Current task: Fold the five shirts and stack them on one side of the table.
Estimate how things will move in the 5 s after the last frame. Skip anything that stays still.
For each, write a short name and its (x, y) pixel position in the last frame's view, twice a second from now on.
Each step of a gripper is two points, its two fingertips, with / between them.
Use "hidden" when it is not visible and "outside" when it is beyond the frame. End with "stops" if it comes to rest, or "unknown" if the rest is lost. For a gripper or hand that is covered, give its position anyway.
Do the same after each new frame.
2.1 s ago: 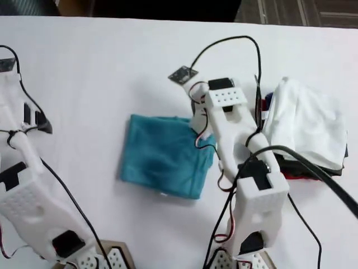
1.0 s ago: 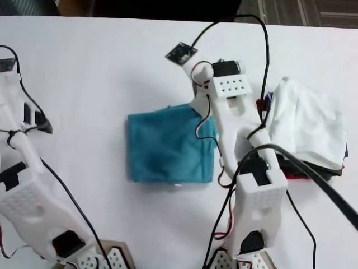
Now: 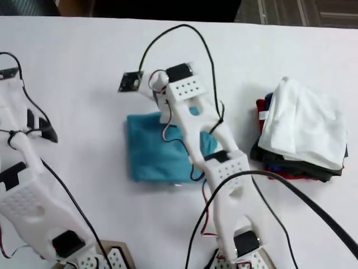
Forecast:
folded teal shirt: (171, 146) (174, 148) (175, 149) (177, 149) (177, 150) (177, 150) (177, 143) (177, 138) stops
right gripper: (175, 124)/(187, 118) (175, 131)/(186, 124) (180, 130)/(188, 125) (188, 124)/(193, 121) (192, 123)/(196, 121) (192, 127)/(196, 124) (191, 118)/(195, 115) (187, 107)/(196, 104) (174, 117)/(187, 112) (174, 117)/(181, 114) (176, 116)/(181, 114)

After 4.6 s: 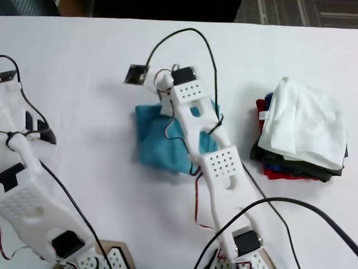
left gripper: (56, 143)/(54, 144) (54, 141)/(52, 141) (52, 138)/(50, 139) (50, 136)/(48, 136) stops
right gripper: (175, 117)/(181, 114) (176, 116)/(181, 114) (176, 116)/(181, 114) (177, 116)/(181, 114) (183, 113)/(187, 111) (190, 110)/(194, 109) (196, 109)/(201, 107) (202, 112)/(209, 109) (208, 115)/(217, 111) (215, 120)/(225, 117) (219, 114)/(224, 111)

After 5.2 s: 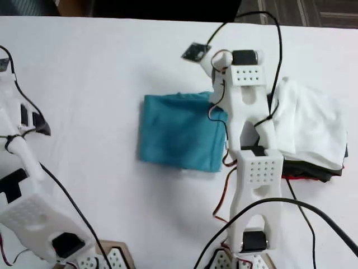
folded teal shirt: (183, 131) (183, 130) (182, 128) (182, 128) (184, 131) (190, 141) (203, 141) (233, 118) (283, 102) (302, 109) (307, 115)
left gripper: (51, 134)/(49, 135) (51, 134)/(49, 135) (51, 134)/(49, 135) (51, 134)/(49, 135) (51, 135)/(49, 135) (52, 135)/(49, 136) (59, 133)/(57, 134) (71, 129)/(69, 130) (74, 127)/(72, 128) (76, 127)/(74, 128) (77, 127)/(75, 128)
right gripper: (221, 109)/(225, 106) (207, 106)/(214, 103) (193, 104)/(204, 100) (184, 110)/(194, 105) (187, 116)/(194, 113) (194, 128)/(198, 126) (212, 128)/(216, 126) (249, 106)/(253, 105) (304, 97)/(308, 97) (326, 110)/(330, 112) (338, 120)/(345, 124)

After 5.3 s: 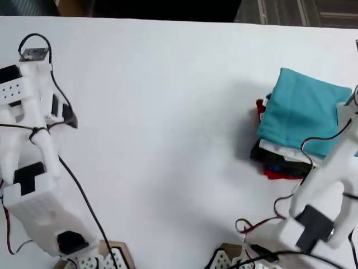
left gripper: (78, 127)/(76, 128) (69, 128)/(67, 130) (85, 197)/(82, 197) (101, 207)/(98, 206) (121, 193)/(118, 193) (130, 185)/(128, 185) (127, 185)/(124, 184) stops
right gripper: (343, 120)/(355, 127) (275, 147)/(290, 148) (249, 185)/(256, 184) (240, 180)/(244, 178) (229, 185)/(233, 183) (223, 188)/(227, 187) stops

